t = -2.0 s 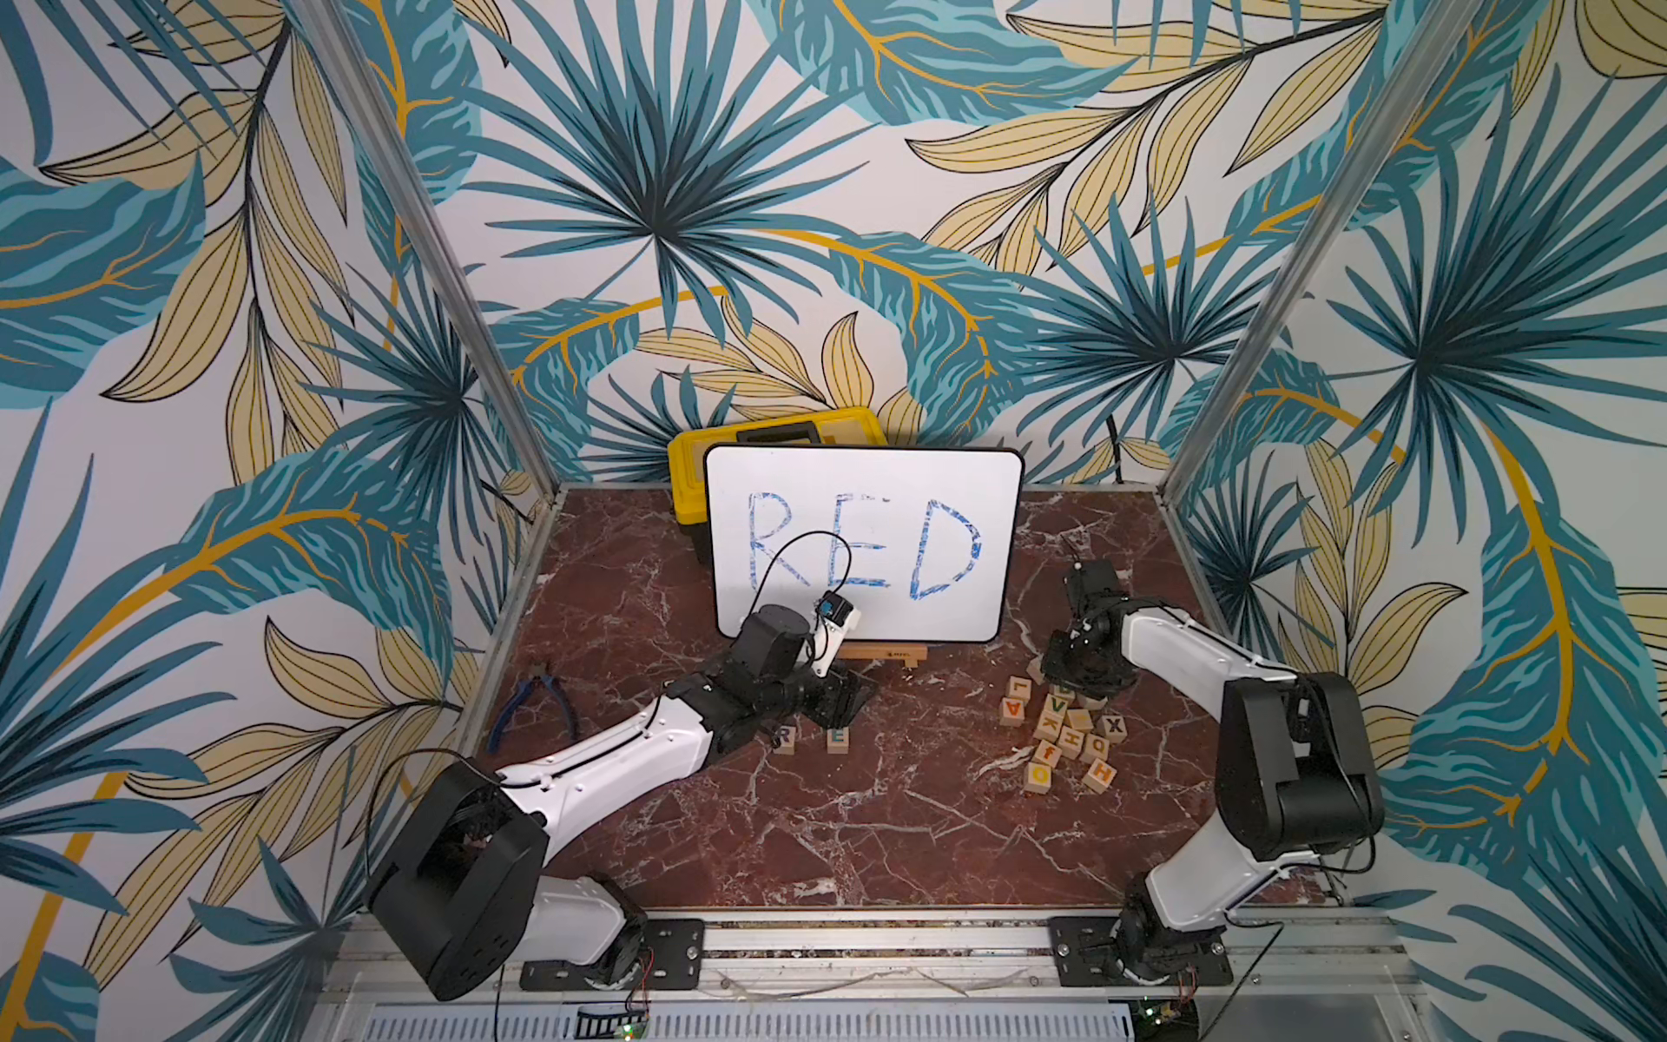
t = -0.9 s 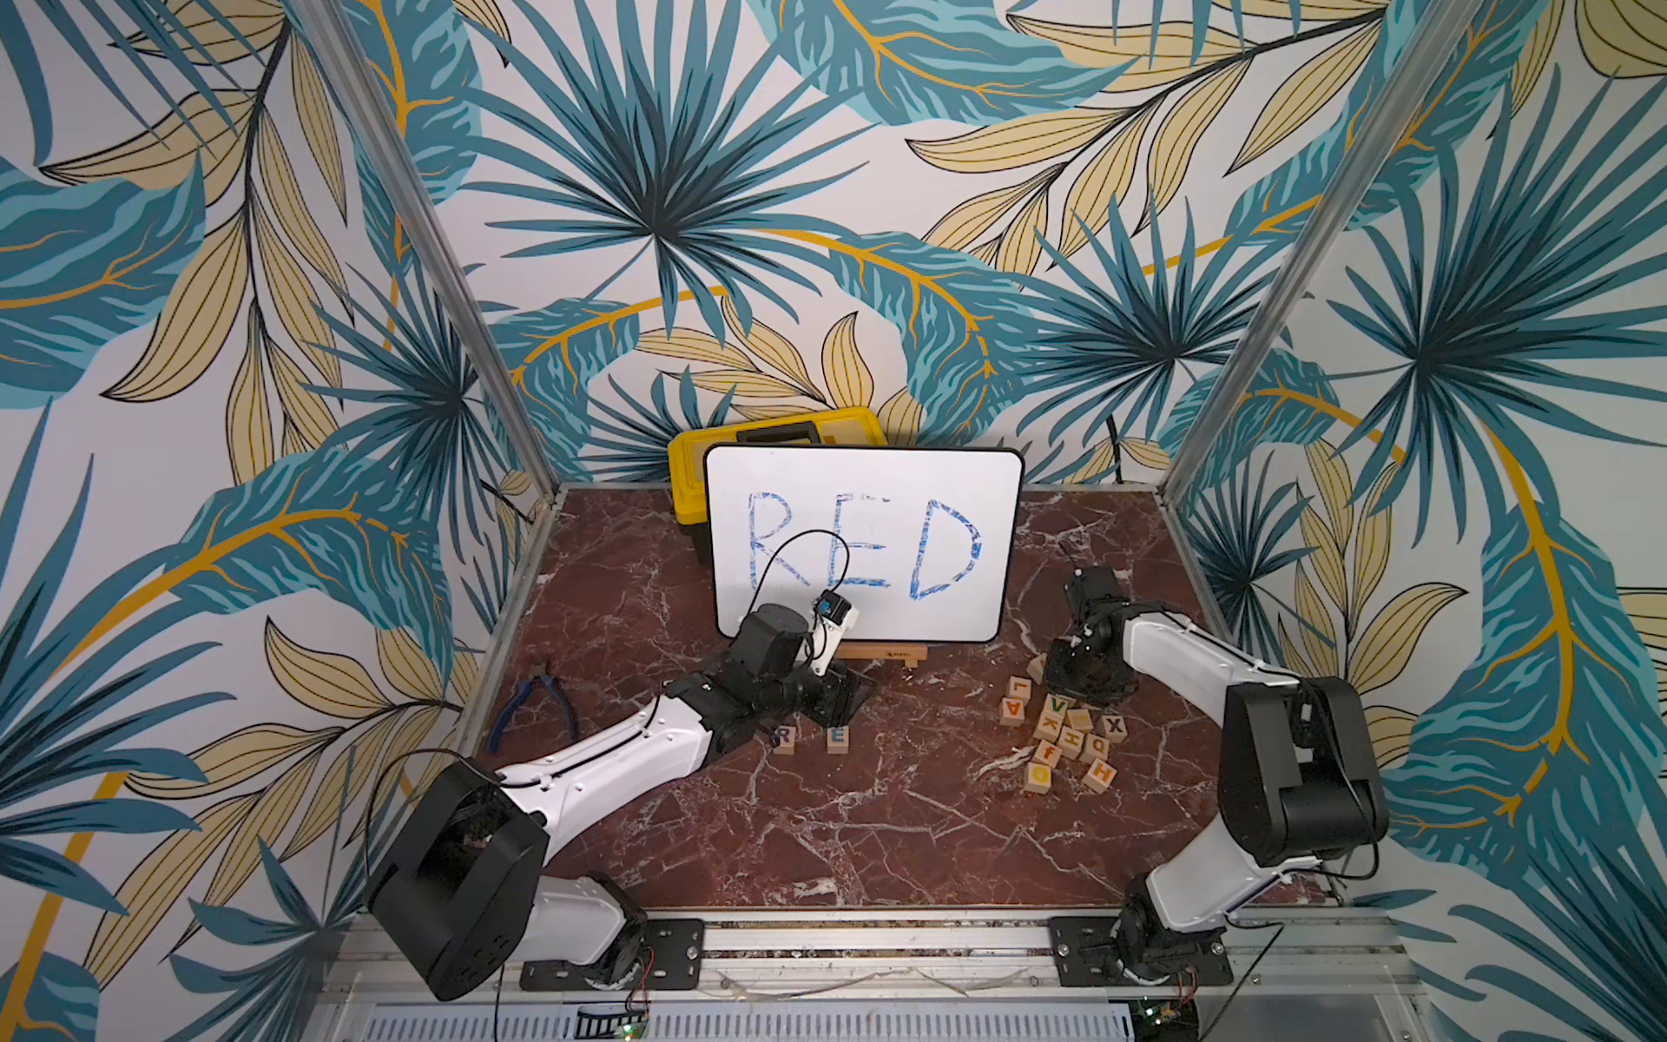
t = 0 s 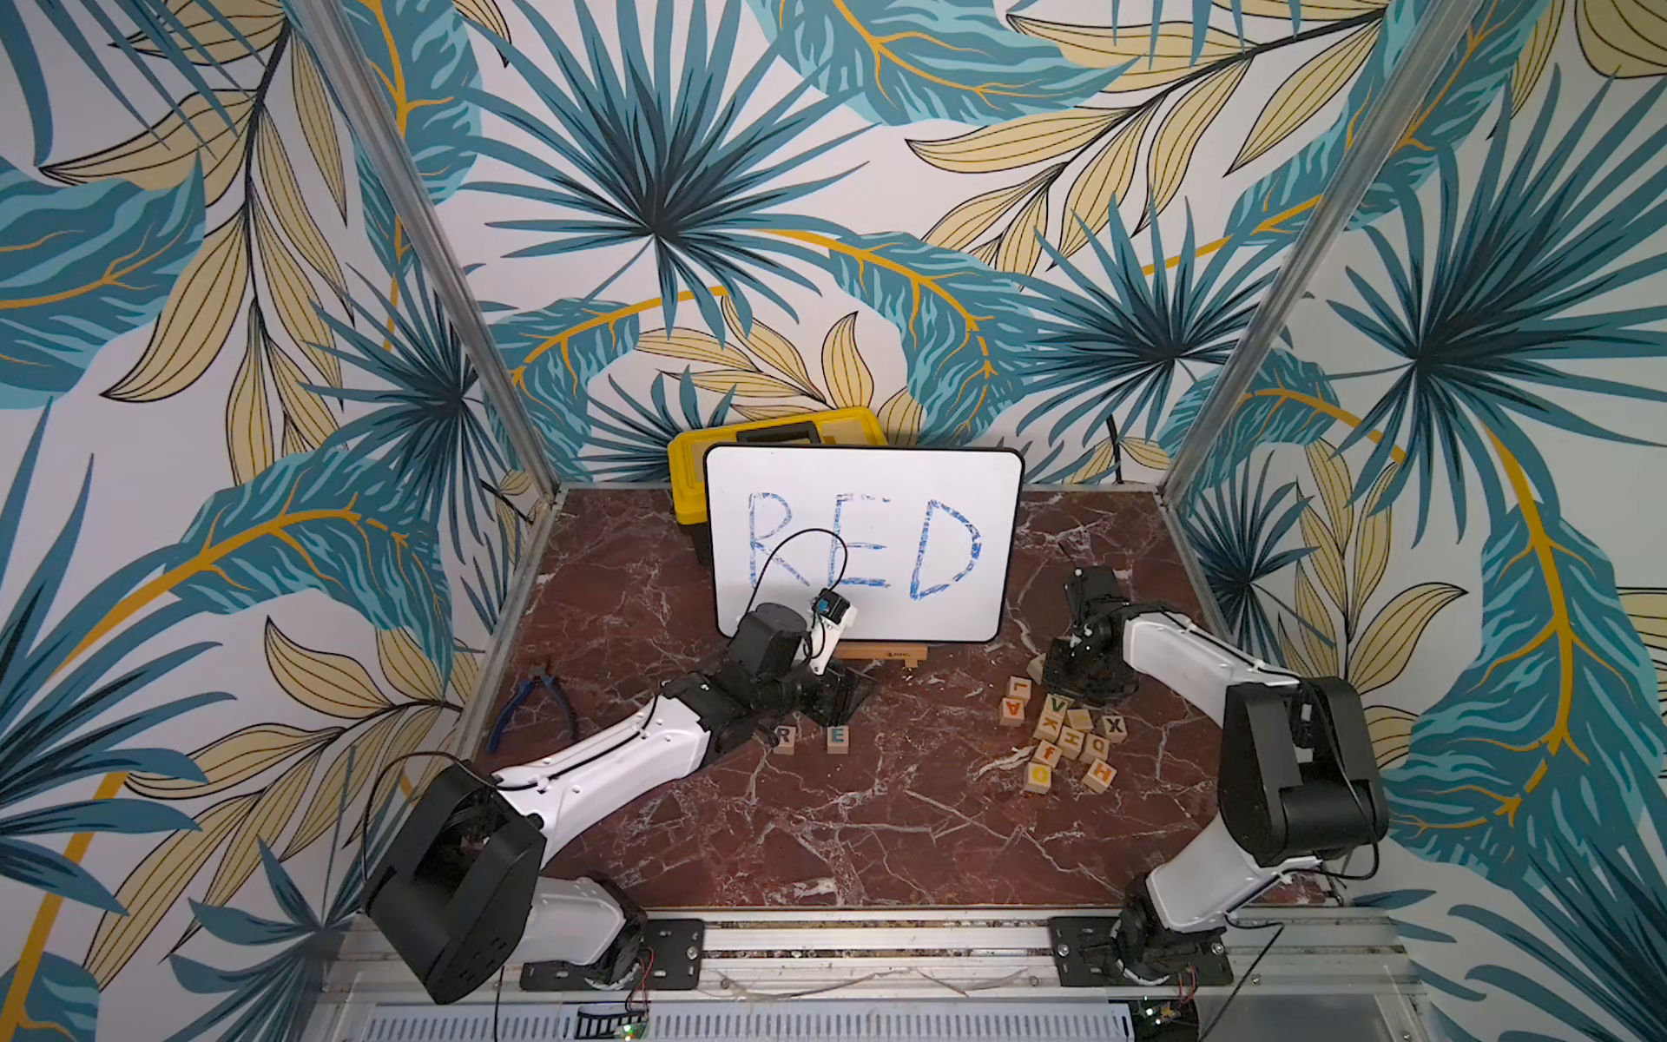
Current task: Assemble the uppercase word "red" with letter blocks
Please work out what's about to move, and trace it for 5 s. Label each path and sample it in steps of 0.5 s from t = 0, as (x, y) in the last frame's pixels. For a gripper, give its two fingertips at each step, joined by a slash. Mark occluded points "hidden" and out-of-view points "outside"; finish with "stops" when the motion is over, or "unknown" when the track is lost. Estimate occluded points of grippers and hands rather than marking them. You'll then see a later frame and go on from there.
wooden letter D block: (1060, 698) (1060, 698) (1068, 693) hidden hidden hidden hidden hidden hidden hidden (888, 737)
robot's left gripper: (842, 665)/(874, 684) (841, 663)/(873, 682) (840, 662)/(872, 681) (829, 658)/(862, 676) (806, 652)/(839, 669) (785, 649)/(820, 662) (770, 647)/(807, 658) (764, 647)/(801, 657) stops
robot's right gripper: (1054, 689)/(1073, 695) (1057, 692)/(1076, 698) (1062, 679)/(1080, 685) (1045, 658)/(1065, 662) (995, 674)/(1015, 674) (933, 711)/(953, 710) (898, 720)/(917, 720) (889, 730)/(908, 730) stops

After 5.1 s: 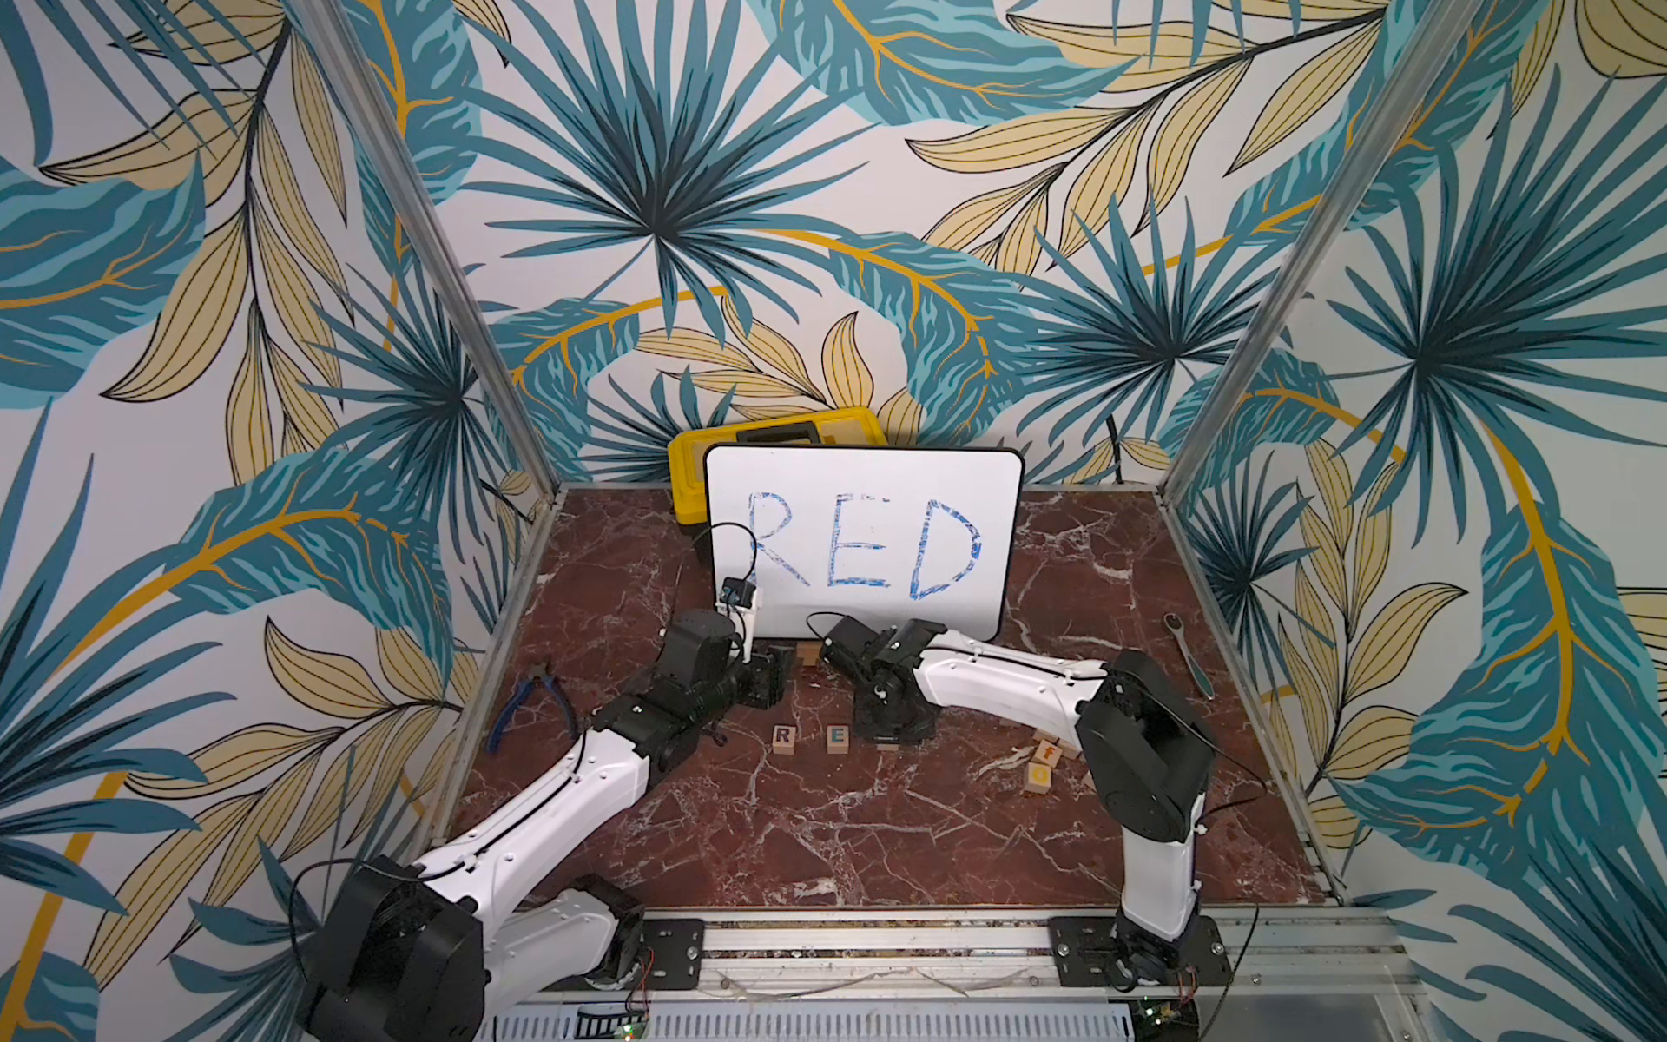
robot's left gripper: (754, 645)/(792, 653) (753, 645)/(791, 653) (753, 645)/(791, 653) (753, 645)/(791, 653) (746, 646)/(784, 653) (731, 638)/(769, 642) (689, 623)/(737, 622) (631, 620)/(699, 609) (582, 647)/(652, 623) (579, 651)/(645, 629) (618, 618)/(682, 614)
robot's right gripper: (878, 734)/(897, 735) (877, 734)/(897, 735) (876, 735)/(897, 735) (874, 736)/(901, 737) (874, 731)/(904, 731) (886, 694)/(920, 691) (967, 616)/(1031, 613) (1085, 609)/(1166, 622) (1145, 646)/(1221, 675) (1136, 654)/(1203, 687) (1079, 624)/(1144, 639)

